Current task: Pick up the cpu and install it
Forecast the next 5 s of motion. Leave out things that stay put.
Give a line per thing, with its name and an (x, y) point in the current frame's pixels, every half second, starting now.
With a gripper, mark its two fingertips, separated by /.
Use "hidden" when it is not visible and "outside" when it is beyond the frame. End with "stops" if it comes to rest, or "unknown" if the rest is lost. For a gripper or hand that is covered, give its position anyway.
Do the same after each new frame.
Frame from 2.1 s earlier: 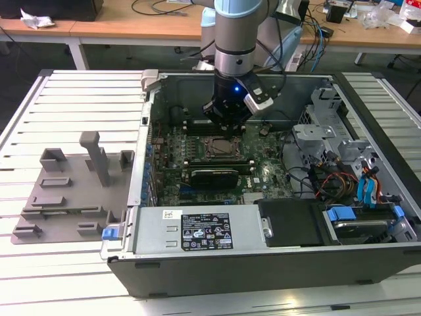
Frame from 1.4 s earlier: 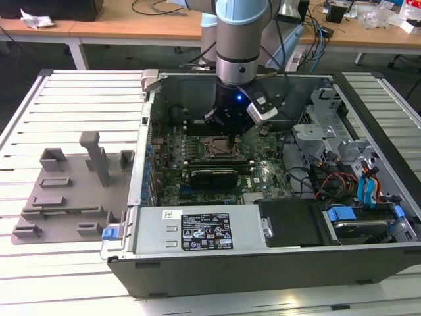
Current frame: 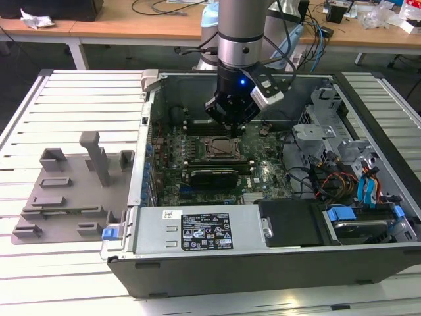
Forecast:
gripper: (232, 140)/(232, 140) (232, 140)/(232, 140) (233, 143)/(233, 143) (234, 148)/(234, 148) (235, 156)/(235, 156) (231, 155)/(230, 155) (223, 154)/(223, 154) (218, 155)/(217, 155) (216, 158)/(216, 158) (214, 159)/(214, 159) (213, 161)/(213, 161)

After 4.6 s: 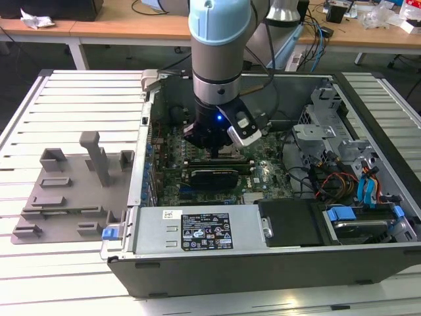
gripper: (214, 159)/(213, 159) (213, 161)/(213, 161) (212, 162)/(212, 162) (205, 162)/(205, 162) (202, 161)/(202, 161) (202, 161)/(201, 161) (201, 161)/(201, 161) (202, 159)/(201, 159) (205, 161)/(205, 161) (212, 163)/(212, 163) (219, 165)/(219, 165)

